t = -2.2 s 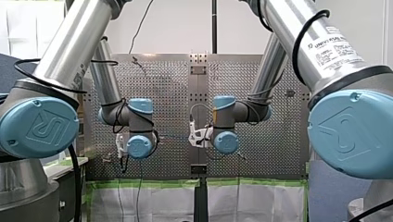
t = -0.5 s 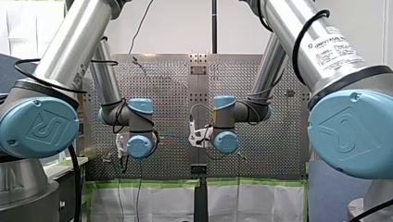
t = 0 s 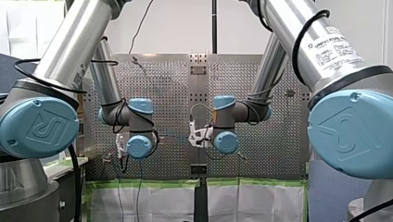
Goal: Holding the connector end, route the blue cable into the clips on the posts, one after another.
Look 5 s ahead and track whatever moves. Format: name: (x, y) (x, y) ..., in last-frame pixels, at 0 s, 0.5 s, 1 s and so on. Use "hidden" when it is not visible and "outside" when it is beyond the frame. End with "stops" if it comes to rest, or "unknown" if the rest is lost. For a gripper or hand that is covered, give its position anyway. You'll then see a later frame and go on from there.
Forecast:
robot's left gripper: (155, 135) (155, 135) (155, 135) (155, 135) (155, 135) (155, 135) (155, 135) (155, 135) (155, 135) (152, 146) (151, 149)
robot's right gripper: (209, 132) (209, 132) (209, 132) (209, 132) (209, 132) (209, 132) (209, 132) (209, 132) (210, 146) (211, 150) (213, 155)

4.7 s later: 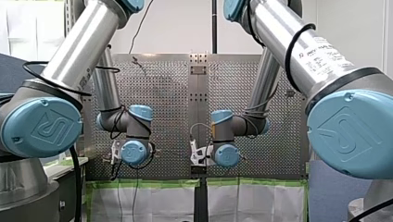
blue cable: (139, 167) (139, 164) (139, 157) (139, 147) (139, 134) (136, 123) (130, 117) (127, 115) (121, 113) stops
robot's left gripper: (151, 149) (152, 147) (152, 138) (152, 128) (151, 111) (147, 90) (142, 74) (139, 71) (133, 60) stops
robot's right gripper: (212, 152) (213, 156) (209, 142) (203, 116) (198, 87) (197, 82) (189, 73) (180, 62) (175, 59) (169, 63) (169, 54)

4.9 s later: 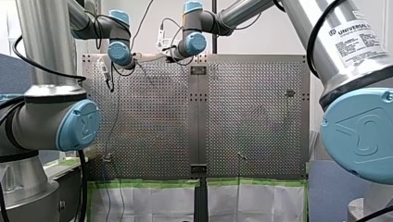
blue cable: (119, 113) (119, 114) (118, 114) (115, 114) (110, 113) (106, 114) stops
robot's left gripper: (132, 63) (130, 60) (129, 55) (127, 54) (124, 59) (117, 62) (119, 58) (121, 61) (123, 61) (125, 60) (125, 63)
robot's right gripper: (170, 57) (167, 52) (158, 52) (155, 48) (154, 50) (153, 54) (152, 53) (155, 55) (157, 57) (162, 58) (166, 61)

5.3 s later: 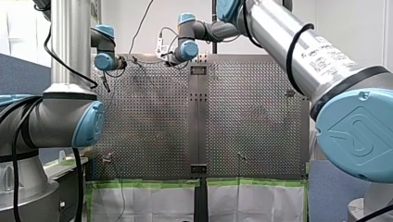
blue cable: (106, 113) (107, 113) (108, 113) (109, 113) (111, 114) (116, 114) (119, 117) stops
robot's left gripper: (125, 62) (126, 62) (127, 65) (129, 66) (126, 61) (133, 65) (129, 74) (125, 68) (128, 60) (129, 59) (132, 54)
robot's right gripper: (169, 61) (168, 59) (169, 62) (171, 62) (173, 62) (174, 61) (175, 56) (177, 55) (175, 57) stops

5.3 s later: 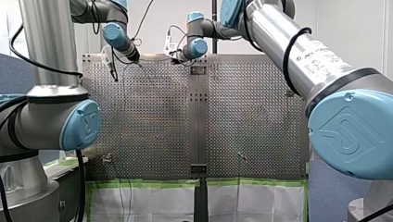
robot's left gripper: (137, 55) (137, 58) (135, 59) (134, 59) (145, 51) (151, 62) (147, 65) (144, 64) (142, 59) (144, 61) (146, 61)

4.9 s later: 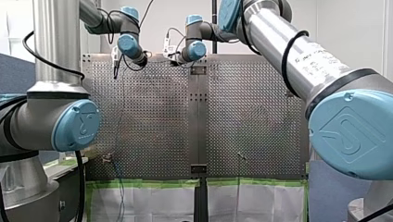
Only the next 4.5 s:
robot's left gripper: (146, 60) (147, 60) (148, 60) (149, 59) (150, 62) (150, 62) (150, 61) (153, 68) (157, 74) (162, 88)
robot's right gripper: (173, 61) (173, 60) (174, 60) (174, 60) (174, 60) (174, 61) (174, 62) (176, 66) (180, 82) (185, 102)

